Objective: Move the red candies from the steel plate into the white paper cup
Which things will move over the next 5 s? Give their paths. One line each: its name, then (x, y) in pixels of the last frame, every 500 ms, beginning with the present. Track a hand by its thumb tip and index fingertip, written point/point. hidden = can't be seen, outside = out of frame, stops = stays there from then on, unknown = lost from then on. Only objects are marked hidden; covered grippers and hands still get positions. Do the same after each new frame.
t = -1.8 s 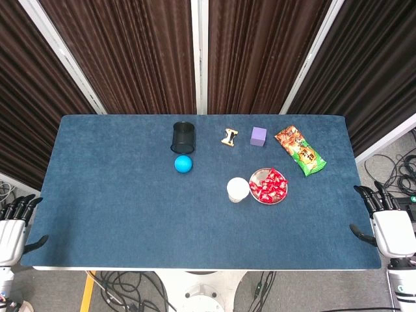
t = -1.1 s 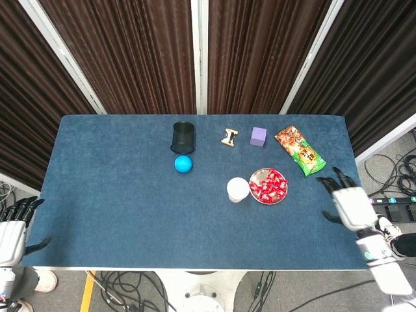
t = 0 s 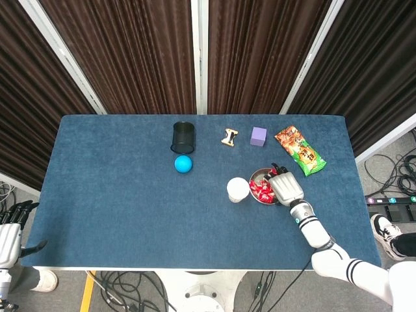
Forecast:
red wrapped candy: (265, 185) (265, 186) (265, 182) (252, 182) (237, 192) stops
red wrapped candy: (270, 188) hidden hidden hidden hidden (272, 188) (272, 188) (269, 189) (265, 186) (262, 179) (243, 181)
right robot hand: (271, 194)/(264, 177) (267, 190)/(263, 179) (267, 185)/(264, 177) (253, 184)/(250, 178) (244, 185)/(237, 176) (272, 193)/(260, 168) (279, 197)/(269, 176) (272, 195)/(265, 179) (266, 188)/(263, 178) (266, 182)/(261, 173) (248, 184)/(242, 177)

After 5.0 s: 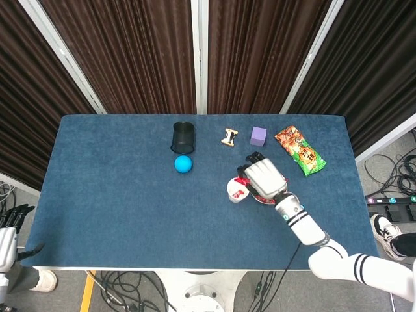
red wrapped candy: (242, 181) (237, 188) (235, 191) stops
red wrapped candy: hidden hidden hidden (278, 192) (278, 192) (272, 189) (270, 186) (268, 185) (266, 183) (254, 181) (241, 185)
red wrapped candy: hidden (272, 174) hidden (272, 174) (272, 174) (266, 175) (262, 175) (260, 175) (259, 175) hidden hidden
red wrapped candy: hidden (278, 179) hidden (278, 179) (278, 179) hidden (263, 180) (260, 180) (258, 180) hidden hidden
right robot hand: (246, 185)/(240, 177) (244, 187)/(236, 177) (258, 192)/(248, 173) (278, 192)/(267, 169) (283, 190)/(274, 168) (275, 190)/(269, 173) (272, 190)/(267, 176) (270, 189)/(266, 177) (268, 187)/(264, 177) (257, 186)/(253, 176) (246, 189)/(239, 178)

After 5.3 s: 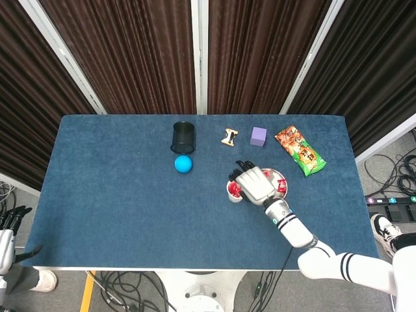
right robot hand: (240, 192)/(231, 180) (268, 193)/(257, 168) (264, 195)/(256, 177) (262, 193)/(256, 179) (263, 188)/(260, 180) (252, 186)/(249, 181) (237, 190)/(232, 183) (250, 192)/(242, 178) (265, 195)/(254, 175) (261, 199)/(250, 183) (259, 197)/(252, 186)

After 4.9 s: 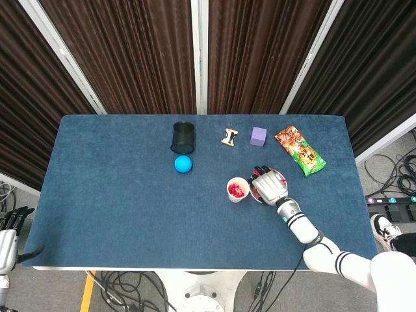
red wrapped candy: (256, 192) (258, 190) (262, 185) (257, 179) (241, 186) (239, 191) stops
right robot hand: (259, 198)/(251, 186) (259, 193)/(255, 187) (263, 189)/(259, 182) (255, 183)/(252, 177) (245, 190)/(237, 178) (256, 192)/(242, 168) (271, 193)/(260, 170) (271, 196)/(261, 172) (266, 195)/(255, 174) (264, 193)/(255, 177) (265, 191)/(259, 179)

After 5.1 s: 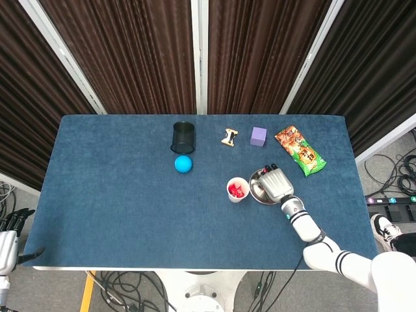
red wrapped candy: hidden hidden (254, 177) (239, 183) stops
red wrapped candy: hidden hidden hidden hidden hidden (268, 184) (267, 183) (266, 184) (263, 182) (254, 181) (240, 187)
right robot hand: (265, 191)/(260, 180) (263, 189)/(258, 179) (252, 183)/(249, 175) (239, 187)/(234, 178) (252, 191)/(240, 171) (276, 191)/(266, 171) (271, 189)/(264, 172) (269, 189)/(262, 175) (265, 186)/(260, 176) (256, 184)/(250, 175) (243, 192)/(231, 179)

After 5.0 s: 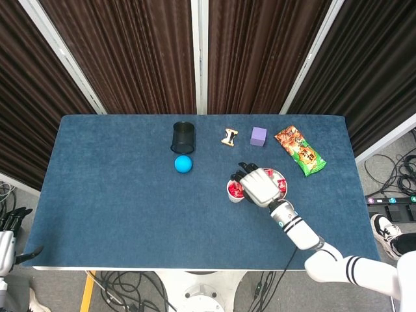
red wrapped candy: (281, 185) (281, 185) (281, 186) (279, 187) (276, 189) (275, 189) (274, 189) (274, 189) (271, 187) (253, 180) (244, 186)
right robot hand: (243, 192)/(231, 179) (277, 186)/(268, 164) (283, 191)/(275, 170) (282, 195)/(274, 175) (279, 197)/(271, 178) (277, 196)/(270, 179) (275, 196)/(269, 181) (275, 195)/(271, 183) (270, 192)/(267, 183) (251, 185)/(249, 178) (245, 193)/(237, 179)

